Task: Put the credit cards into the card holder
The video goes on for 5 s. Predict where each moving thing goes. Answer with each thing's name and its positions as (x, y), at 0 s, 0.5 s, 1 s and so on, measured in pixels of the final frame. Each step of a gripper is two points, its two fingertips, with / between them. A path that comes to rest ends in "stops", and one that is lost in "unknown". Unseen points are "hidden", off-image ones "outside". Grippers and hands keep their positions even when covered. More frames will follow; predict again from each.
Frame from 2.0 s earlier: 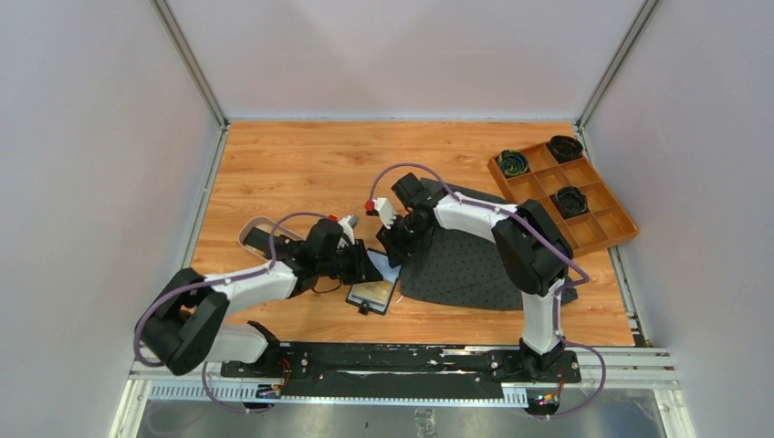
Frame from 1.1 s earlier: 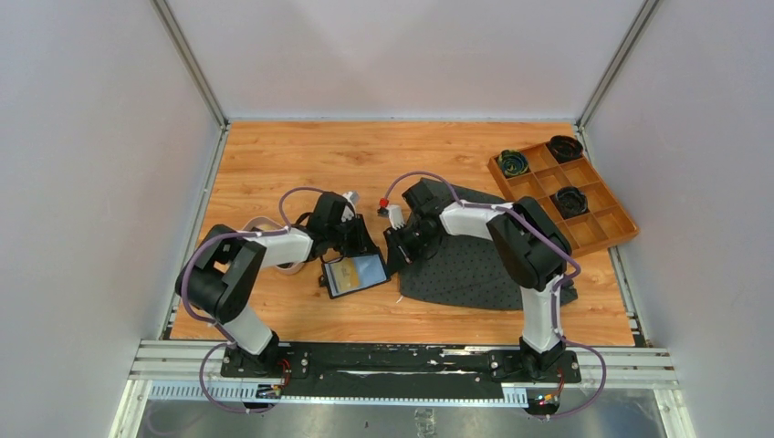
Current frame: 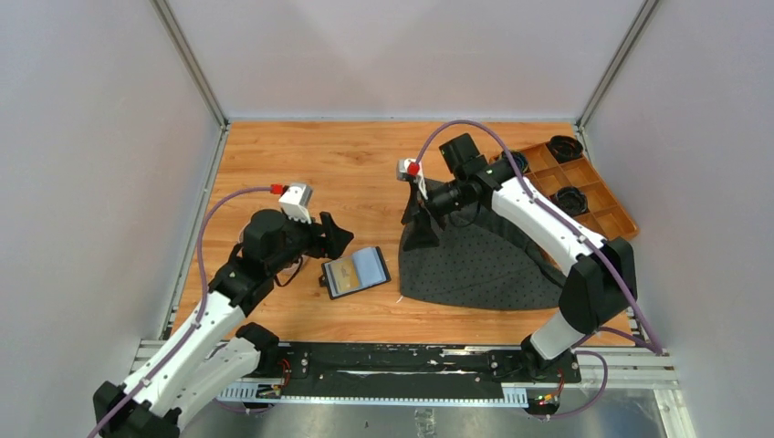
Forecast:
robot's left gripper: (327, 227)/(352, 232) (297, 229)/(331, 231) (270, 215)/(307, 225) (266, 227)/(300, 236) (267, 232)/(298, 241) (261, 232)/(294, 241) stops
robot's right gripper: (403, 248)/(402, 224) (411, 265)/(409, 238) (415, 260)/(414, 234) (422, 253)/(422, 228) (424, 253)/(424, 229) (424, 257)/(424, 233) stops

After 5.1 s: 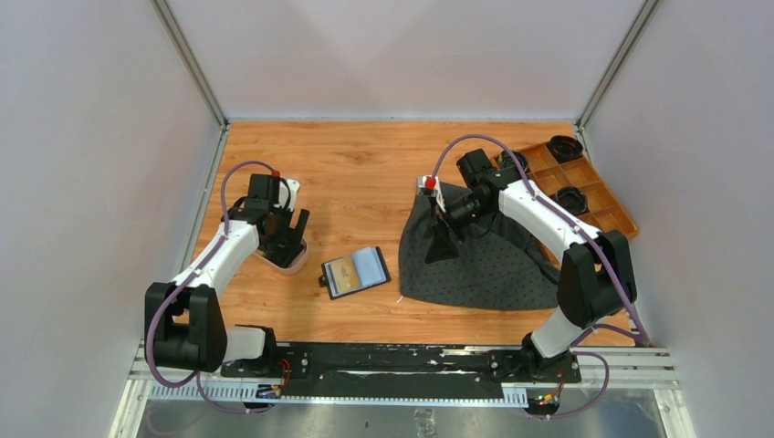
pink oval tray: (276, 247) (276, 247) (276, 247) (276, 247) (276, 247) (276, 247) (282, 244) (297, 237) (310, 231) stops
gold credit card: hidden hidden hidden hidden (267, 251) (270, 251) (278, 248) (297, 242) (311, 235) stops
robot's left gripper: (260, 233)/(294, 242) (260, 233)/(294, 242) (267, 242)/(294, 250) (272, 246)/(298, 253) (284, 247)/(294, 249) (290, 243)/(292, 243) (299, 246)/(300, 246) (326, 231)/(327, 231) (331, 226)/(332, 226) stops
robot's right gripper: (426, 260)/(425, 239) (426, 261)/(425, 239) (425, 261)/(424, 240) (426, 262)/(424, 242) (426, 262)/(424, 241) (426, 262)/(424, 242) (426, 263)/(424, 243) (423, 259)/(422, 240) (417, 229)/(420, 206) (404, 178)/(414, 154) (367, 212)/(373, 195)

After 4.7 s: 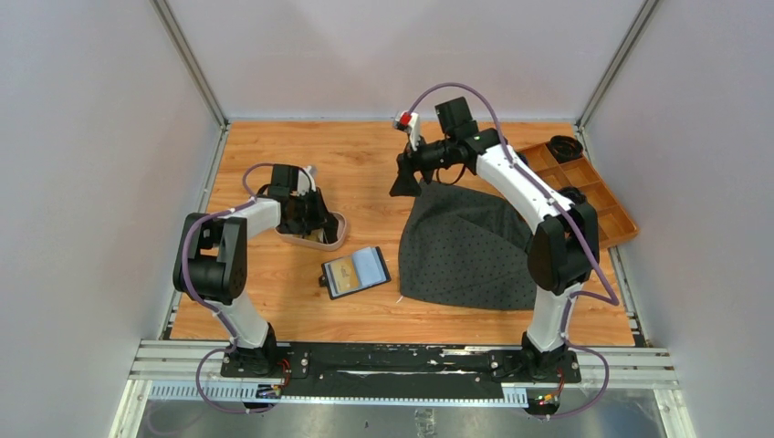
gold credit card: (314, 233) (314, 233) (314, 233) (315, 232) (316, 230) (318, 229) (319, 228) (319, 226) (319, 226) (317, 225) (313, 216)
robot's left gripper: (333, 225)/(335, 224) (334, 228)/(340, 226) (329, 231)/(340, 227) (330, 231)/(339, 227) (331, 229)/(335, 227) (331, 228)/(332, 228) (330, 231)/(333, 230) (327, 229)/(330, 227) (326, 229)/(328, 227) (321, 225)/(321, 225) (311, 215)/(311, 215)
robot's right gripper: (390, 194)/(397, 175) (365, 218)/(370, 202) (365, 221)/(371, 206) (365, 221)/(370, 206) (365, 222)/(370, 207) stops

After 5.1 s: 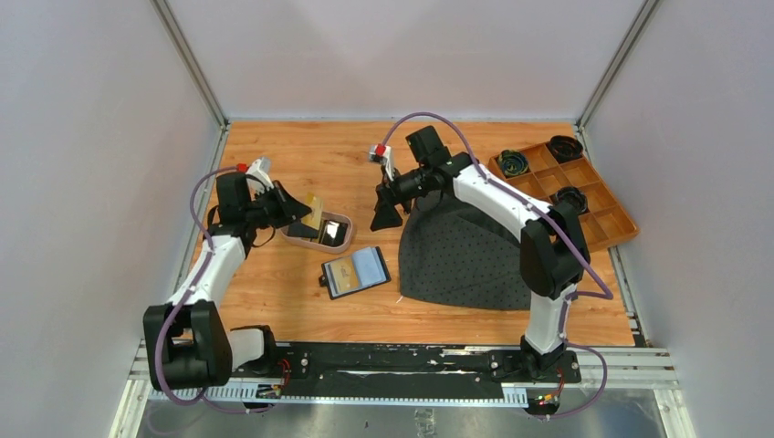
pink oval tray: (318, 229) (318, 229) (318, 229) (318, 229) (317, 229) (330, 224) (359, 200) (366, 194) stops
gold credit card: (312, 213) (347, 230) (331, 235) (315, 239) (304, 250) (316, 255) (339, 261) (347, 269) stops
robot's left gripper: (310, 209)/(310, 209) (343, 228)/(343, 228) (353, 253)/(353, 253) (310, 239)/(310, 239) (301, 250)/(301, 250) (314, 254)/(314, 254) (337, 255)/(338, 255) (343, 264)/(344, 264) (343, 269)/(343, 269) (336, 269)/(336, 269) (336, 268)/(336, 268)
robot's right gripper: (371, 228)/(375, 212) (389, 253)/(386, 230) (384, 237)/(386, 221) (344, 215)/(352, 199) (343, 224)/(347, 215) (356, 207)/(356, 207) (391, 184)/(393, 182) (393, 183)/(402, 169) (393, 236)/(396, 221) (377, 265)/(378, 263) (379, 272)/(379, 271)

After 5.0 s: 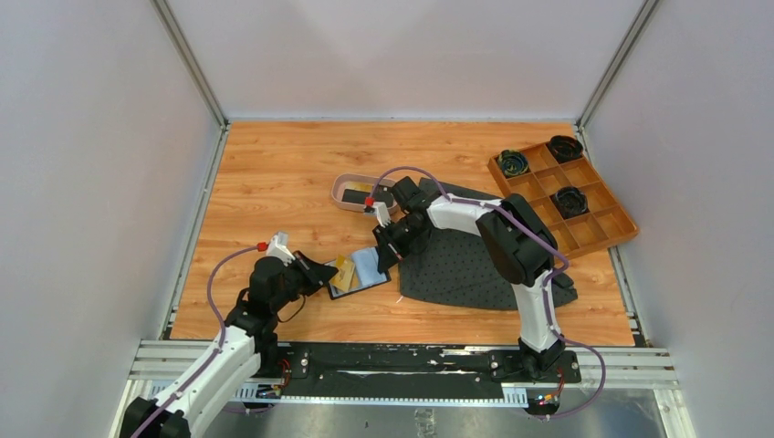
gold credit card: (343, 273) (343, 273) (345, 271) (346, 271) (348, 270) (350, 268) (352, 268) (355, 268) (359, 269) stops
robot's left gripper: (336, 268)/(336, 268) (336, 268)/(336, 268) (337, 265)/(337, 265) (338, 266)/(338, 266) (343, 268)/(343, 268) (343, 264)/(343, 264) (348, 267)/(349, 267) (354, 268)/(354, 268) (359, 270)/(363, 266) stops
robot's right gripper: (379, 271)/(379, 271) (379, 271)/(380, 270) (379, 271)/(380, 271) (379, 271)/(380, 270) (379, 271)/(380, 270) (379, 271)/(380, 271) (379, 272)/(380, 272) (379, 273)/(380, 272) (378, 269)/(380, 265) (359, 246)/(359, 246) (345, 263)/(345, 263)

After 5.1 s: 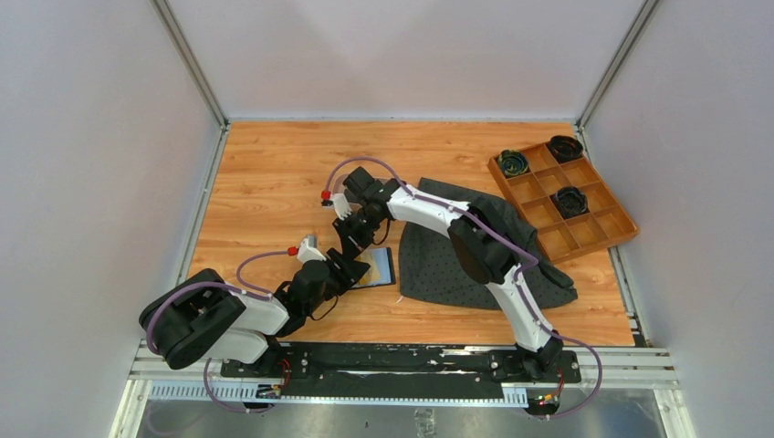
robot's right gripper: (345, 263)/(345, 263) (355, 263)/(355, 263) (370, 261)/(370, 261) (384, 263)/(385, 261) (393, 280)/(393, 279) (400, 286)/(400, 286) (393, 271)/(393, 271) (386, 257)/(386, 256) (385, 257)/(385, 256) (394, 251)/(396, 247) (378, 263)/(381, 260)

